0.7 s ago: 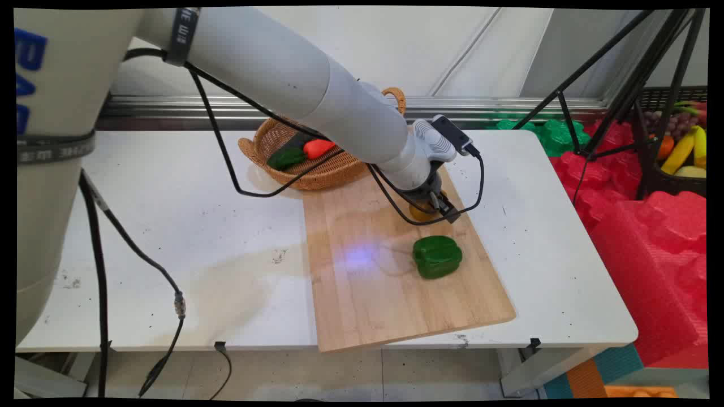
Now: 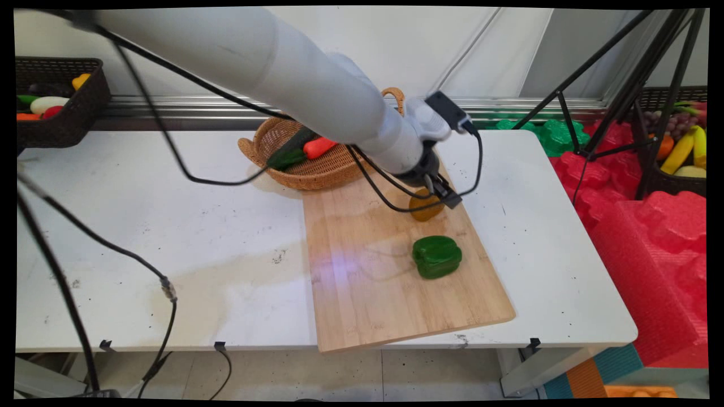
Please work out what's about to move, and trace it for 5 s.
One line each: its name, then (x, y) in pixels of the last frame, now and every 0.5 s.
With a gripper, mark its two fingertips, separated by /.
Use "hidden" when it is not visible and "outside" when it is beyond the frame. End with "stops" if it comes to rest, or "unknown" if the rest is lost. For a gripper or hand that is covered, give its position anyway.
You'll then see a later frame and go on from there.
dark green cucumber: (313, 123) (313, 123) (313, 123) (313, 123) (313, 123) (314, 123) (314, 123) (315, 123) (318, 114) (324, 92) (330, 74)
black robot gripper: (455, 203)/(433, 187) (409, 181)/(388, 164) (363, 158)/(342, 142) (325, 138)/(305, 123) (322, 127)/(303, 113) (320, 121)/(302, 109) (321, 124)/(305, 113) (322, 128)/(307, 116) (325, 121)/(311, 110) (332, 99)/(318, 89) (339, 81)/(323, 72)

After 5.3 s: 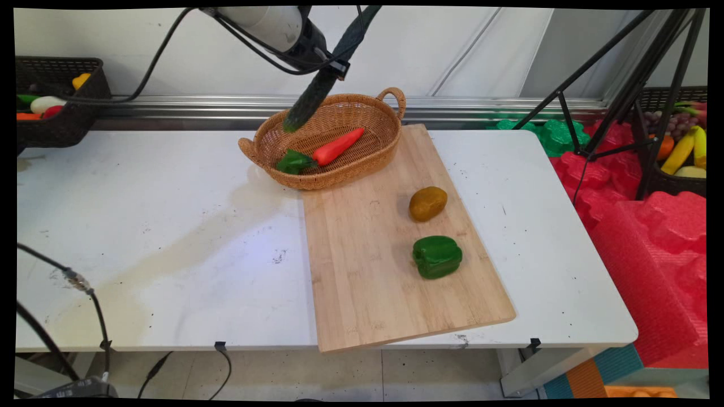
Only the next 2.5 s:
dark green cucumber: (333, 68) (335, 99) (341, 142) (350, 176) (361, 201) (368, 217)
black robot gripper: (344, 74)/(326, 64) (346, 103)/(328, 94) (355, 144)/(336, 135) (365, 178)/(346, 169) (377, 203)/(357, 193) (386, 219)/(365, 209)

